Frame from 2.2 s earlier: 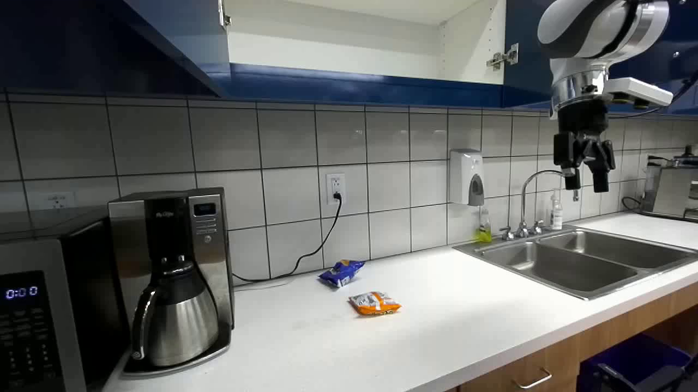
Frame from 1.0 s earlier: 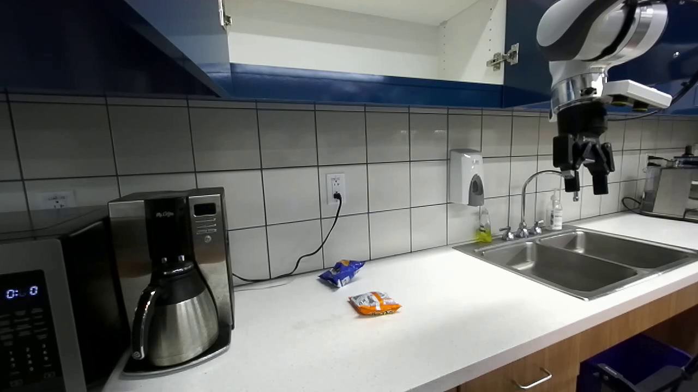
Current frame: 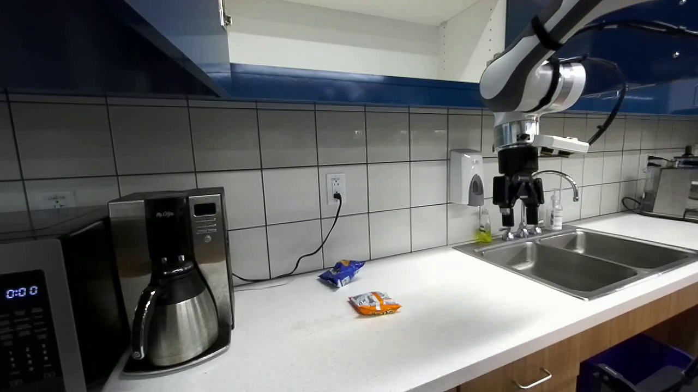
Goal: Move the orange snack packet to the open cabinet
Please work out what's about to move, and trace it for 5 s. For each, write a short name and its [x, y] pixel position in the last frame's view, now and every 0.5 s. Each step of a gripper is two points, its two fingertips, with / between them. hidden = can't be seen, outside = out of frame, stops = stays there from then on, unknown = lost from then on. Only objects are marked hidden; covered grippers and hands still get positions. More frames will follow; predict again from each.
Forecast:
gripper: [532, 224]/[512, 226] [496, 243]/[476, 247] [475, 255]/[456, 260] [474, 255]/[455, 260] [473, 266]/[454, 272] [455, 273]/[437, 280] [433, 277]/[416, 285] [422, 283]/[406, 291] [412, 284]/[395, 293] stops

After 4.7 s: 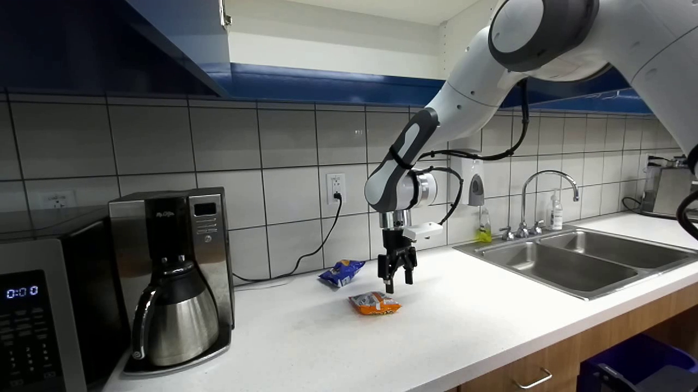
orange snack packet: [374, 304] [374, 304] [374, 304] [374, 304] [374, 302] [373, 300] [373, 298] [372, 296] [370, 289] stops
gripper: [408, 284]/[392, 293] [410, 286]/[394, 296] [405, 287]/[390, 297] [394, 290]/[379, 300] [388, 295]/[377, 302] [382, 297]/[380, 298] [381, 297]/[381, 297] [380, 295]/[380, 295] [378, 287]/[378, 287] stops

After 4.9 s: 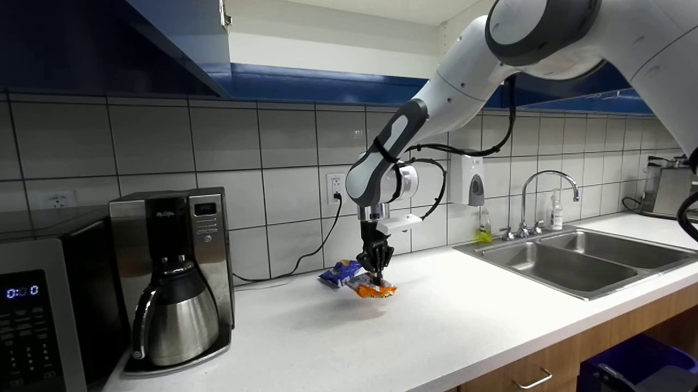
orange snack packet: [371, 286] [384, 287] [399, 289] [411, 289] [416, 280] [414, 258] [408, 229] [403, 203] [396, 183] [391, 165] [387, 146]
gripper: [378, 284]/[378, 284] [390, 284]/[390, 284] [406, 286]/[406, 286] [419, 287]/[418, 287] [423, 278]/[423, 278] [421, 256]/[420, 256] [415, 224]/[415, 224] [409, 198]/[409, 198] [403, 178]/[402, 178] [396, 162]/[395, 162] [397, 141]/[397, 141]

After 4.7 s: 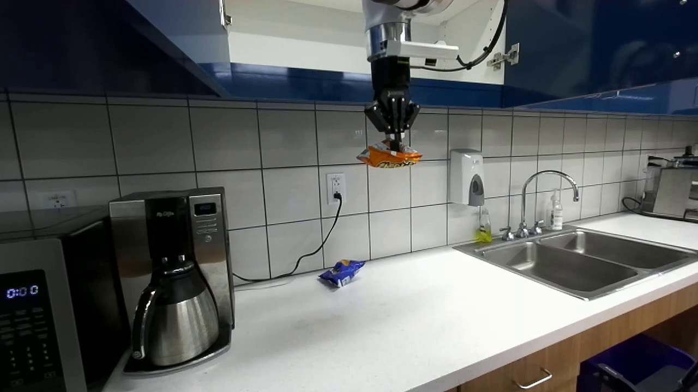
orange snack packet: [389, 156] [385, 137] [380, 119] [375, 100] [366, 81] [365, 73] stops
gripper: [396, 152]/[396, 152] [395, 132]/[395, 132] [389, 113]/[389, 113] [380, 97]/[379, 97] [373, 78]/[373, 78] [367, 64]/[366, 64] [370, 64]/[370, 64] [361, 53]/[361, 53] [371, 66]/[371, 66] [382, 72]/[376, 75] [393, 68]/[375, 76]

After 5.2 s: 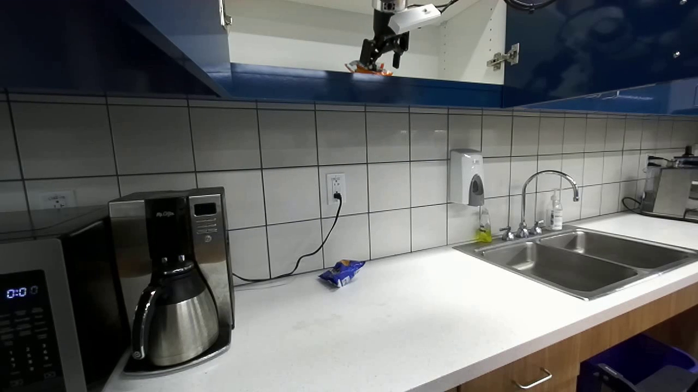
gripper: [394, 67]/[374, 77] [394, 65]/[373, 75] [392, 55]/[371, 67] [392, 50]/[372, 63] [389, 41]/[370, 56] [395, 44]/[374, 59] [404, 69]/[382, 85] [420, 141]/[396, 154] [434, 208]/[409, 216] [438, 248]/[412, 253] [438, 249]/[412, 254]

